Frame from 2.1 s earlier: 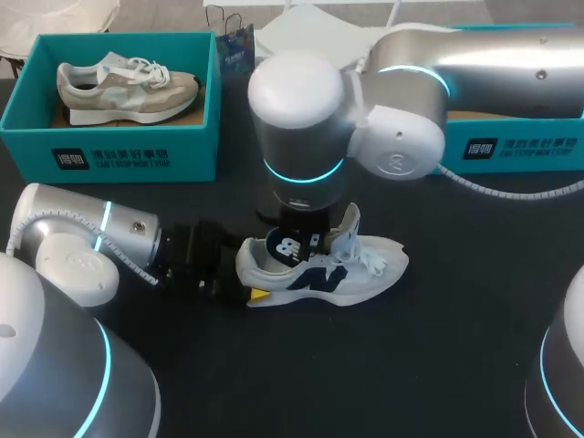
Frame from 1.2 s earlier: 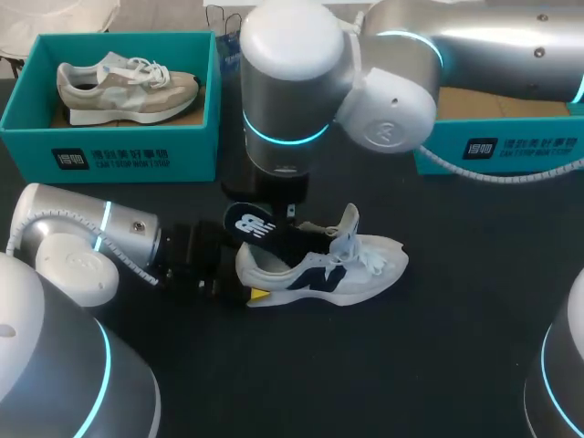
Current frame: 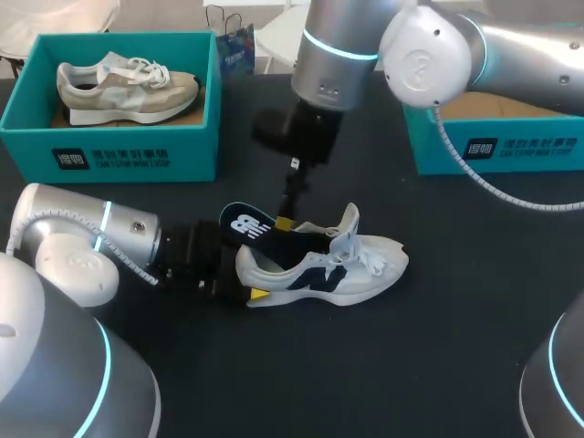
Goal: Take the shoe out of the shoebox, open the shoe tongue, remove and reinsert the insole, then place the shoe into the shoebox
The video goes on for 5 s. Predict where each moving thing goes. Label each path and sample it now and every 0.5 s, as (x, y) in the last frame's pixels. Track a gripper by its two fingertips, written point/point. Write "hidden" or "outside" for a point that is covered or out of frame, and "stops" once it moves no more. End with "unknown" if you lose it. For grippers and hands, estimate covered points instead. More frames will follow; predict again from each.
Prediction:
black and blue insole: (290, 244) (290, 244) (290, 244) (285, 228) (280, 213) (276, 198) (269, 182) (262, 154) (287, 115) (314, 128) (323, 126)
robot's right gripper: (285, 232)/(291, 203) (285, 235)/(293, 214) (275, 240)/(277, 229) (268, 248)/(268, 240) (255, 227)/(255, 226) (246, 180)/(247, 180) (248, 180)/(248, 179) (240, 131)/(241, 131) (264, 75)/(264, 75) (295, 90)/(296, 91) (300, 92)/(300, 92)

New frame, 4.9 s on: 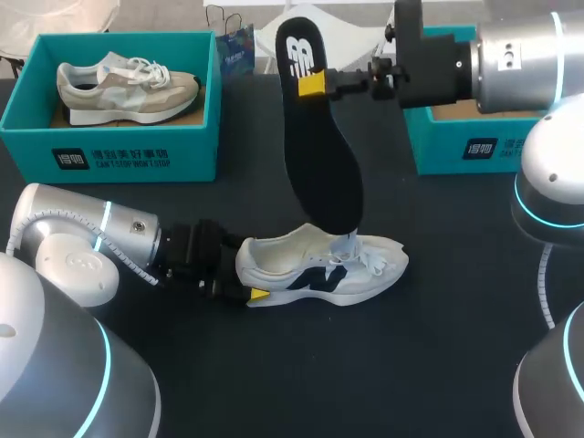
black and blue insole: (318, 131) (339, 105) (367, 119) (369, 148) (371, 171) stops
robot's left gripper: (269, 260)/(267, 296) (269, 260)/(267, 296) (269, 260)/(267, 296) (269, 260)/(267, 296) (269, 260)/(267, 296) (269, 260)/(267, 296) (264, 258)/(262, 299) (252, 257)/(250, 297) (241, 253)/(239, 293) (241, 238)/(240, 275) (246, 222)/(249, 260)
robot's right gripper: (299, 93)/(300, 93) (321, 64)/(322, 64) (345, 74)/(345, 74) (346, 104)/(346, 105) (354, 125)/(354, 125) stops

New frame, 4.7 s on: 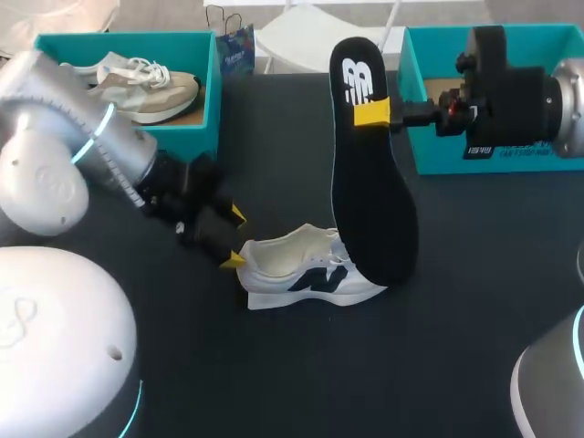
white sneaker with black logo: (321, 269) (321, 269) (321, 269) (321, 269) (321, 269) (321, 268) (320, 266) (310, 248) (302, 241) (298, 239) (311, 233)
robot's left gripper: (241, 230)/(241, 265) (250, 225)/(253, 264) (256, 229)/(259, 269) (265, 230)/(269, 271) (283, 213)/(289, 254) (303, 225)/(310, 257) (308, 250)/(309, 253) (306, 233)/(306, 234) (299, 228)/(298, 228) (298, 228)/(296, 228) (320, 214)/(318, 214)

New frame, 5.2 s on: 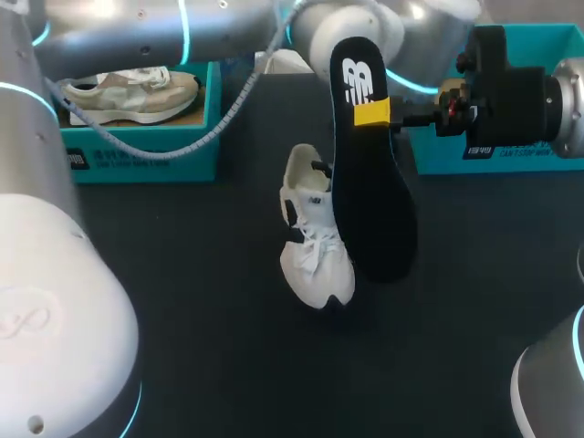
white sneaker with black logo: (317, 231) (324, 248) (322, 252) stops
black and blue insole: (372, 167) (372, 167) (372, 167) (372, 167) (372, 167) (372, 167) (372, 167) (377, 165) (386, 160) (381, 153) (376, 145)
robot's left gripper: (327, 221)/(325, 221) (333, 240)/(332, 239) (341, 247)/(332, 244) (364, 213)/(322, 210) (341, 161)/(295, 168) (310, 151)/(258, 152) (304, 153)/(254, 153) (300, 152)/(254, 159) (308, 122)/(270, 146) (299, 101)/(280, 138) (288, 105)/(287, 143)
robot's right gripper: (354, 122)/(354, 122) (354, 122)/(354, 122) (354, 122)/(354, 122) (354, 122)/(354, 122) (354, 122)/(354, 122) (354, 122)/(354, 122) (354, 122)/(354, 122) (356, 120)/(356, 121) (374, 114)/(374, 115) (361, 103)/(362, 104) (360, 99)/(360, 100)

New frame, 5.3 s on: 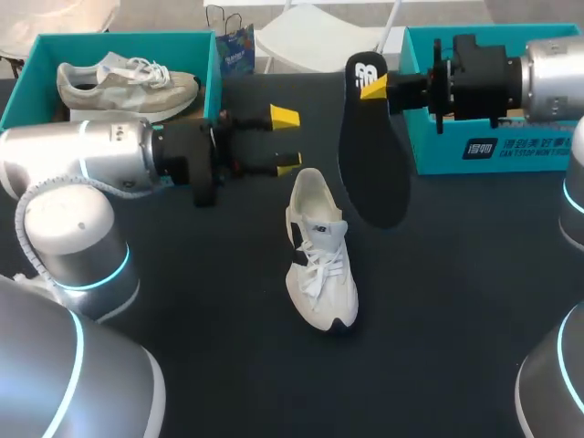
black and blue insole: (373, 145) (346, 152) (325, 162) (315, 164) (281, 172) (278, 169) (282, 156) (284, 143) (283, 130) (282, 134) (284, 155)
robot's left gripper: (298, 125)/(300, 161) (325, 138)/(328, 172) (332, 149)/(331, 162) (323, 160)/(323, 163) (287, 167)/(288, 169) (284, 164)/(284, 167) (292, 144)/(292, 147) (292, 144)/(292, 148) (290, 139)/(290, 143) (288, 135)/(288, 137) (290, 154)/(290, 154)
robot's right gripper: (361, 100)/(361, 101) (335, 108)/(335, 109) (319, 118)/(319, 120) (326, 113)/(330, 134) (367, 120)/(370, 159) (379, 121)/(379, 160) stops

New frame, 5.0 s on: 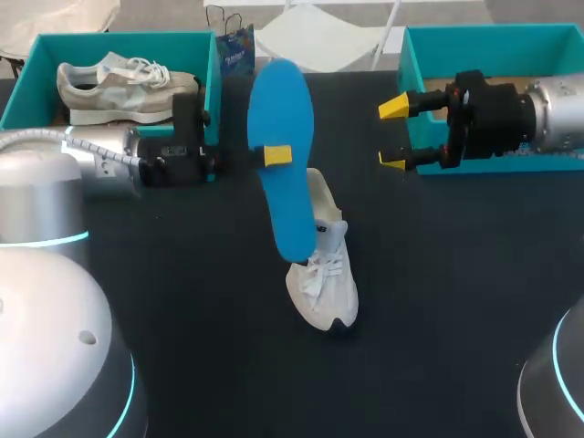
black and blue insole: (284, 155) (292, 164) (301, 173) (306, 176) (308, 172) (317, 176) stops
robot's left gripper: (290, 154)/(290, 154) (303, 174)/(303, 172) (304, 163)/(304, 160) (308, 158)/(307, 155) (309, 155)/(309, 153) (318, 159)/(318, 156) stops
robot's right gripper: (379, 120)/(379, 160) (377, 123)/(380, 159) (366, 116)/(386, 145) (343, 109)/(387, 136) (338, 111)/(391, 130) (309, 134)/(370, 139) (267, 150)/(328, 145) (259, 152)/(320, 142) (283, 145)/(344, 136) (292, 145)/(351, 138) (323, 131)/(379, 132)

